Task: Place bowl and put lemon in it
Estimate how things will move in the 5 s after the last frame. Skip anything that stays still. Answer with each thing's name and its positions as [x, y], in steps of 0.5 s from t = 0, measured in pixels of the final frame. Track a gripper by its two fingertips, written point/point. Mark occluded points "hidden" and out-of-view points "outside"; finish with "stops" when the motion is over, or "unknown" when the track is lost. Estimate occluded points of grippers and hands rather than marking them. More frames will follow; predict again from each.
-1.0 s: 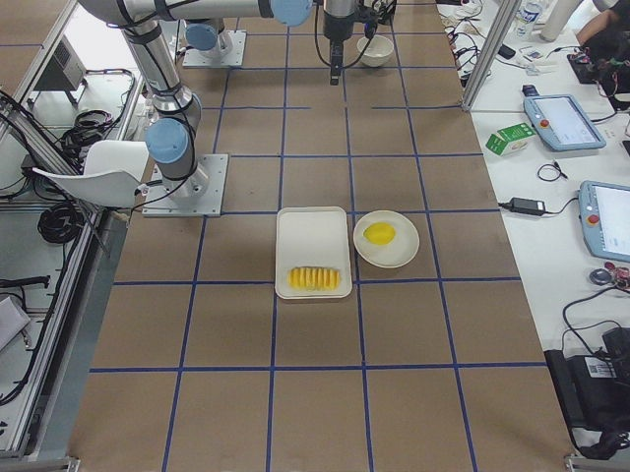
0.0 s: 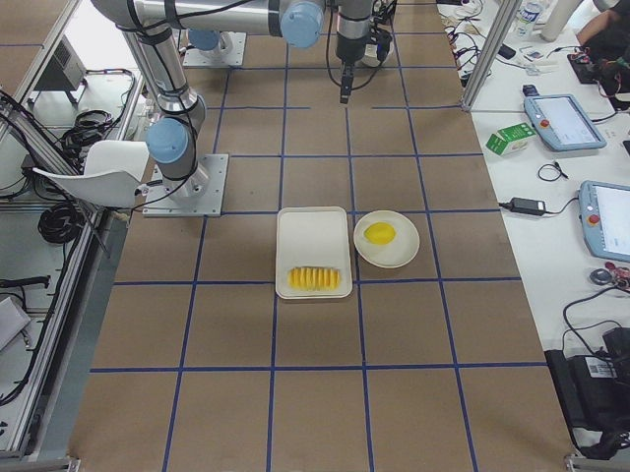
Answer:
white bowl: [375, 51] [375, 51] [375, 51] [375, 50] [376, 49] hidden hidden [351, 97] stops
yellow lemon: [379, 233] [379, 233] [379, 233] [378, 232] [375, 231] [375, 209] [376, 174] [374, 126] [371, 98] [368, 91] [365, 84]
left gripper: [345, 103]/[345, 95] [364, 158]/[364, 148] [384, 213]/[383, 200] [390, 239]/[388, 226] [382, 240]/[382, 227] [380, 221]/[380, 207] [381, 186]/[381, 171] [376, 138]/[376, 125] [370, 110]/[371, 97] [367, 102]/[368, 90] [363, 95]/[364, 83]
right gripper: [373, 44]/[373, 38] [373, 45]/[373, 39] [374, 46]/[374, 40] [375, 45]/[375, 40] [376, 44]/[376, 40] [371, 53]/[371, 49] [362, 69]/[362, 65] [355, 83]/[355, 79] [352, 82]/[352, 78] [352, 70]/[352, 66] [352, 58]/[352, 54]

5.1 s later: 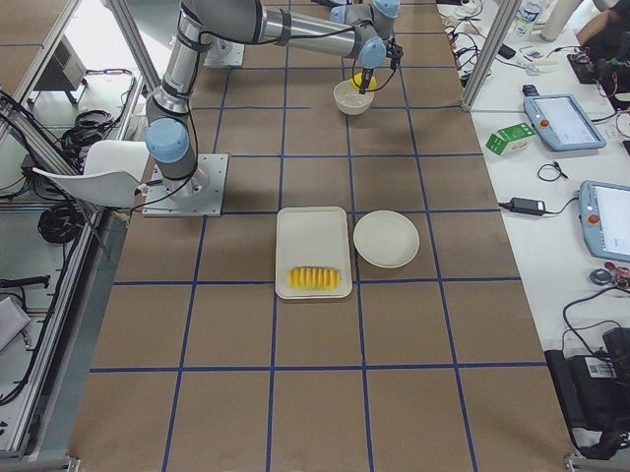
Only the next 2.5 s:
yellow lemon: [364, 83] [360, 87] [356, 92] [352, 96] stops
left gripper: [362, 93]/[363, 82] [360, 93]/[361, 82] [358, 93]/[359, 82] [355, 92]/[356, 82] [351, 90]/[352, 79] [348, 88]/[349, 78]

